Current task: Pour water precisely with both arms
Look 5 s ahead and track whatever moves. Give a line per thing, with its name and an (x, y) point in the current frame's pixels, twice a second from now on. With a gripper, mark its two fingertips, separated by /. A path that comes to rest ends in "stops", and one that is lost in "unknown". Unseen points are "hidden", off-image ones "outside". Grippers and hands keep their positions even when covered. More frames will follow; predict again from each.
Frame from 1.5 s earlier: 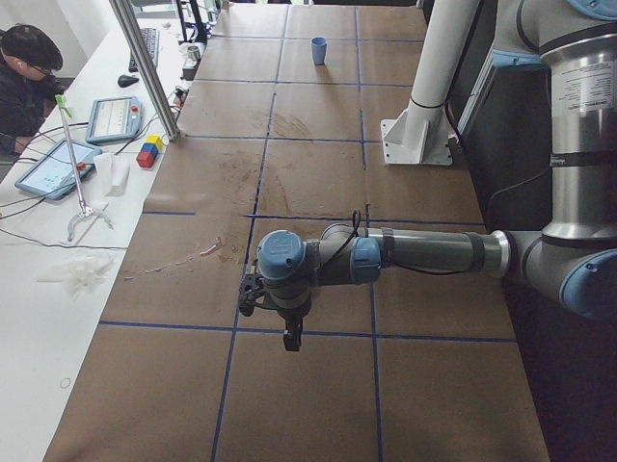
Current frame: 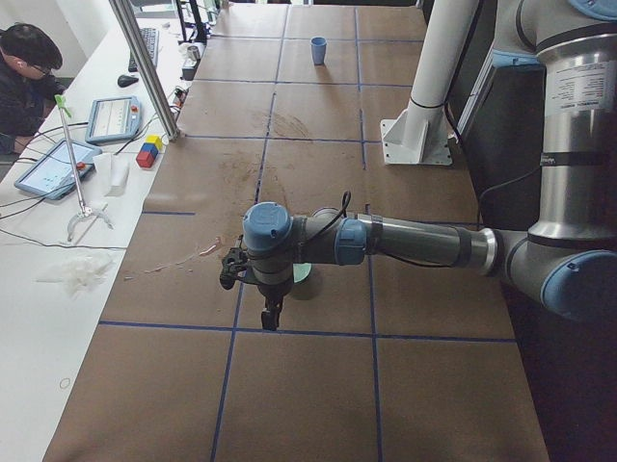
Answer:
green bowl: (293, 269) (293, 269) (293, 269) (293, 269) (292, 269) (291, 269) (282, 247) (267, 213) (268, 160) (276, 149) (284, 139)
robot's left gripper: (275, 325)/(284, 290) (274, 316)/(281, 283) (286, 310)/(288, 279) (295, 308)/(295, 279) (299, 300)/(299, 272) (297, 289)/(297, 278) (290, 268)/(290, 267) (272, 224)/(272, 223) (274, 172)/(274, 171) (292, 146)/(292, 145) (295, 140)/(294, 139)

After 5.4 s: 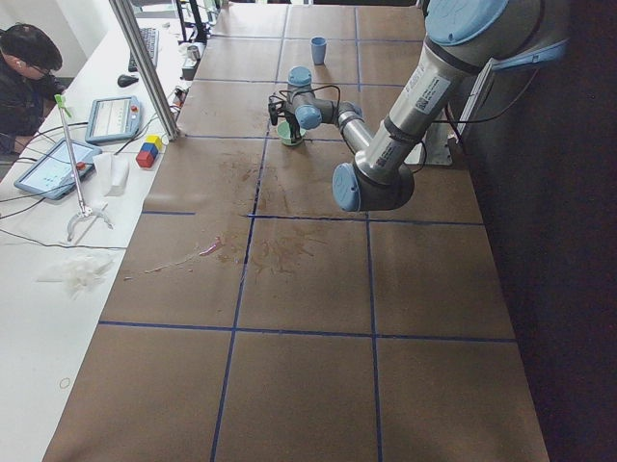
robot's left gripper: (295, 142)/(294, 140) (290, 144)/(287, 130) (278, 167)/(280, 149) (257, 235)/(267, 213) (270, 309)/(279, 277) (283, 325)/(289, 290) stops
robot's right gripper: outside outside outside (306, 0)/outside (302, 4)/outside (308, 16)/(307, 9) (323, 27)/(321, 20) (329, 26)/(328, 19) (328, 34)/(326, 26) (327, 42)/(326, 33) (329, 48)/(328, 38)

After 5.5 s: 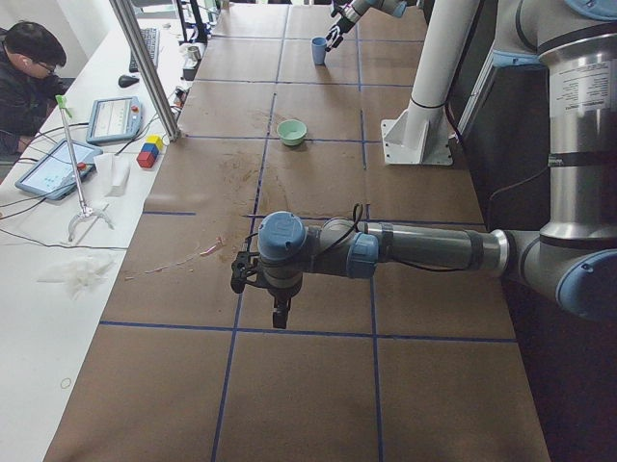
blue cup: (318, 50) (318, 50) (318, 50) (318, 50) (318, 50) (317, 50) (316, 50) (314, 51) (311, 54) (307, 61) (300, 72)
robot's right gripper: (328, 51)/(326, 42) (325, 55)/(323, 45) (322, 57)/(321, 47) (320, 57)/(320, 46) (320, 57)/(319, 47) (318, 56)/(318, 47) (317, 55)/(317, 46) (316, 56)/(314, 47) (313, 63)/(311, 53) (307, 71)/(305, 60) (299, 85)/(297, 71)

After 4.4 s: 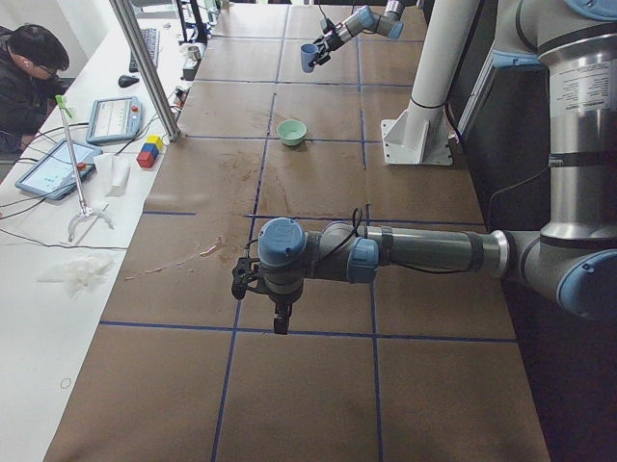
blue cup: (308, 58) (302, 69) (295, 80) (291, 86) (288, 92) (288, 96) stops
robot's right gripper: (310, 66)/(308, 56) (301, 81)/(299, 68) (297, 92)/(295, 77) (294, 98)/(291, 81) (291, 105)/(287, 87) stops

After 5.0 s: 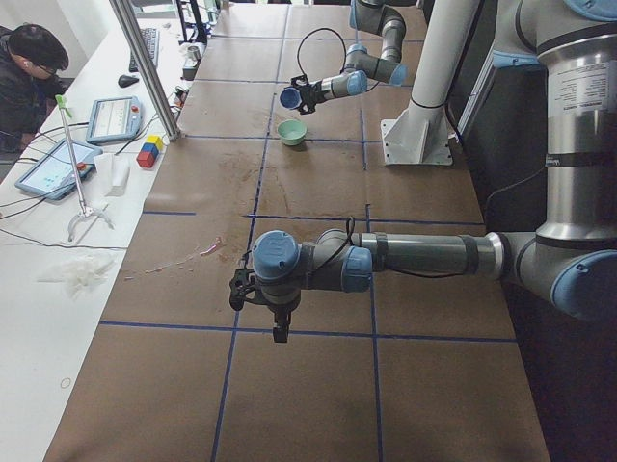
blue cup: (290, 97) (285, 85) (280, 72) (278, 60) (282, 48) (287, 47) (292, 45) (296, 45) stops
robot's right gripper: (292, 109)/(287, 91) (288, 107)/(284, 88) (283, 88)/(280, 71) (281, 73)/(280, 58) (285, 60)/(285, 48) (292, 49)/(292, 39) (295, 53)/(295, 43) (298, 52)/(297, 43) stops

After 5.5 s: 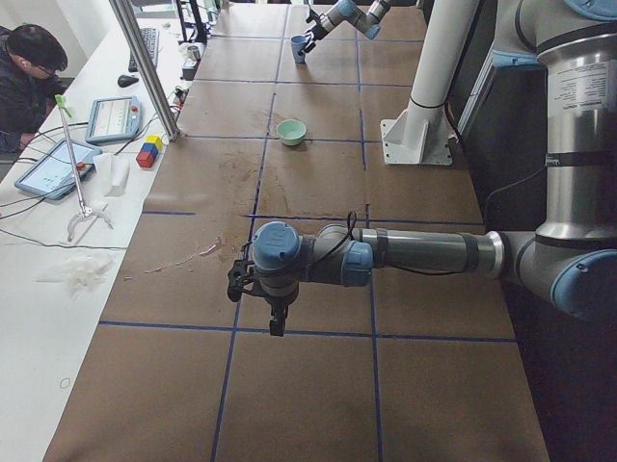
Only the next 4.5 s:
robot's left gripper: (280, 328)/(286, 293) (280, 328)/(286, 293) (280, 328)/(286, 293) (280, 327)/(285, 292) (276, 315)/(282, 281) (266, 288)/(272, 255) (255, 229)/(261, 202) (273, 175)/(276, 154) (286, 147)/(288, 130) (289, 144)/(289, 128)
robot's right gripper: (300, 55)/(300, 45) (299, 53)/(299, 43) (298, 44)/(298, 34) (299, 39)/(298, 30) (294, 32)/(293, 23) (291, 17)/(289, 7) (300, 6)/outside (308, 2)/outside (308, 5)/outside (304, 6)/outside

